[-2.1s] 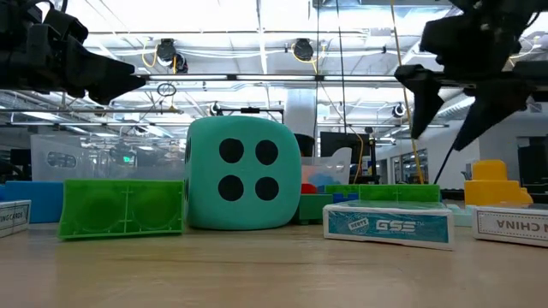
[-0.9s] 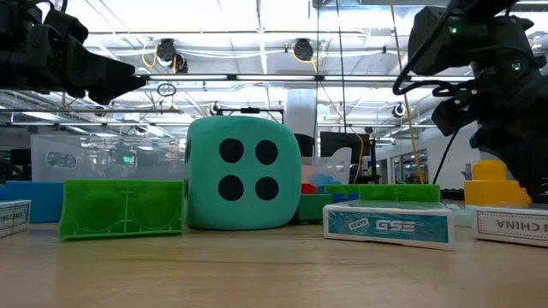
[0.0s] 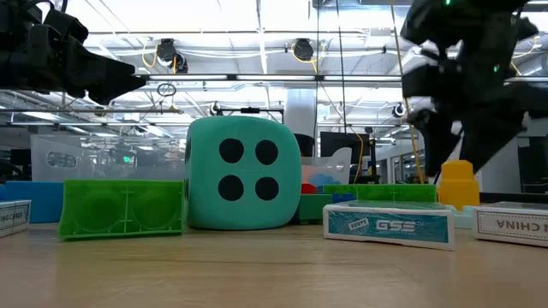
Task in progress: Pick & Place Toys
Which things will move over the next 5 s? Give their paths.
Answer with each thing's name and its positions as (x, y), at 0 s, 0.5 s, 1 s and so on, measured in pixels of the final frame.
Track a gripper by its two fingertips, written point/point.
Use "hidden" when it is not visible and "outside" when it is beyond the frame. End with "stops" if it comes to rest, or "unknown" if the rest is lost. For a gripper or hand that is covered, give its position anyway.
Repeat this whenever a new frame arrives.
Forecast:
small yellow toy block: (456, 197) (456, 197) (408, 145) (316, 102) (293, 135) hidden hidden hidden hidden hidden hidden
yellow toy block: (459, 186) (459, 186) (459, 186) (459, 186) (459, 186) (459, 186) (459, 186) (466, 184) (441, 160) (363, 131) (298, 143)
robot's right gripper: (455, 188)/(430, 183) (448, 211)/(434, 207) (404, 149)/(397, 150) (314, 110)/(312, 112) (286, 137)/(288, 137) (367, 107)/(348, 121) (465, 172)/(431, 179) (442, 204)/(430, 204) (438, 162)/(431, 165) (330, 107)/(329, 110) (281, 135)/(285, 136)

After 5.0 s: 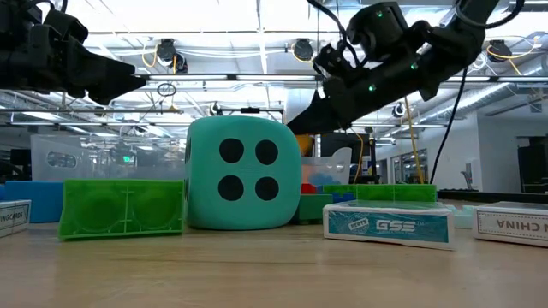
blue toy block: hidden hidden hidden (440, 199) (451, 199) (451, 199) (448, 197) (422, 190) (379, 180) (337, 171) (318, 170)
robot's right gripper: (281, 135)/(285, 136) (318, 104)/(314, 113) (428, 174)/(401, 181) (455, 191)/(440, 188) (421, 161)/(416, 160) (432, 187)/(429, 180) (439, 208)/(436, 204) (381, 143)/(379, 149) (313, 113)/(311, 121) (300, 136)/(301, 141) (353, 100)/(338, 119)

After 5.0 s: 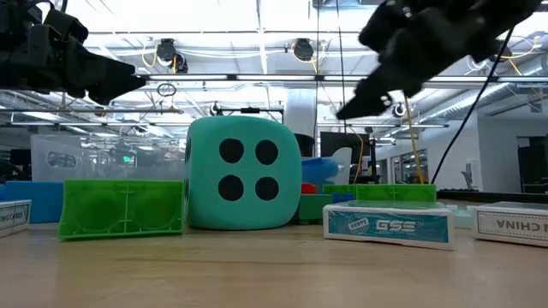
green two-stud toy block: (396, 196) (396, 196) (396, 196) (401, 189) (397, 189) (384, 191) stops
pale mint flat block: (464, 217) (464, 217) (464, 217) (464, 217) (456, 216) (425, 212) (429, 211) (433, 210) (424, 196) (375, 130) (336, 109)
robot's right gripper: (353, 100)/(338, 119) (373, 179)/(367, 178) (359, 201)/(358, 198) (407, 171)/(392, 177) (463, 214)/(439, 212) (448, 213)/(446, 212) (434, 178)/(423, 177) (458, 218)/(437, 208) (457, 230)/(449, 226) (381, 130)/(376, 134) (327, 112)/(327, 116)

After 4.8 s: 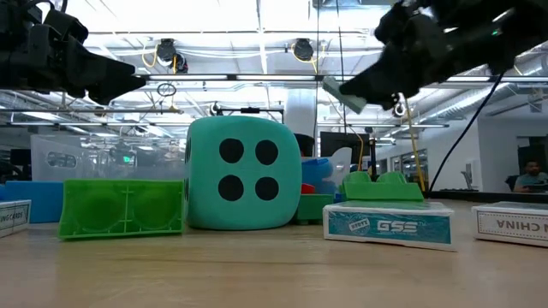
blue toy block: (313, 171) (313, 171) (315, 183) stops
pale mint flat block: (344, 95) (325, 129) hidden hidden hidden hidden hidden hidden hidden hidden hidden
robot's left gripper: (148, 80)/(136, 68) (148, 80)/(136, 69) (148, 80)/(136, 68) (148, 80)/(136, 68) (148, 80)/(136, 68) (148, 80)/(136, 69) (147, 67)/(136, 53) (145, 49)/(132, 26) (150, 36)/(137, 0) (77, 82)/(98, 49) outside/(11, 132)
robot's right gripper: (339, 96)/(338, 101) (319, 128)/(319, 132) (325, 109)/(323, 117) (399, 77)/(389, 92) (437, 55)/(425, 72) (448, 61)/(434, 76) (427, 73)/(421, 86) (425, 89)/(420, 99) stops

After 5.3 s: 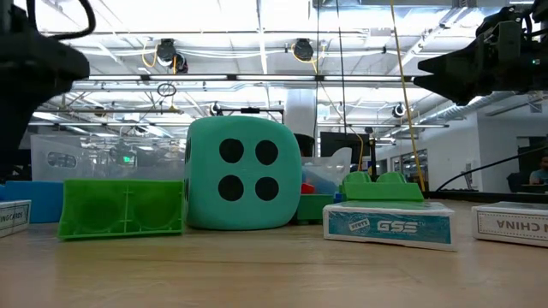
small blue toy block: (1, 197) (5, 175) (9, 153) (136, 44) (232, 42) (255, 103) hidden hidden hidden hidden hidden
robot's left gripper: outside outside outside (148, 48)/(160, 32) (248, 43)/(257, 30) (259, 130)/(268, 125) (252, 167)/(269, 162) (223, 108)/(241, 88) (120, 76)/(135, 28) (30, 151)/(73, 129) (19, 186)/(66, 177)

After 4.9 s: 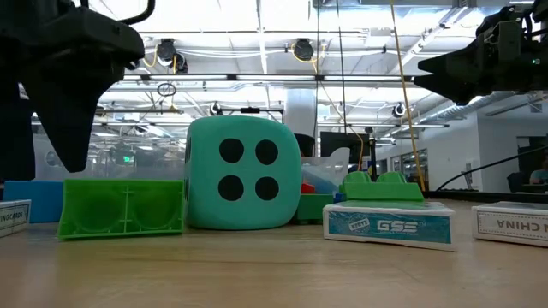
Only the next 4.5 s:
long blue toy block: (38, 202) (9, 202) (9, 202) (7, 202) (2, 201) hidden (33, 121) (159, 75) (262, 73) hidden
robot's left gripper: (26, 185)/(75, 176) outside outside (63, 164)/(52, 155) (23, 209)/outside outside (32, 180)/(25, 178) (216, 53)/(221, 39) (280, 83)/(287, 79) (274, 132)/(290, 128)

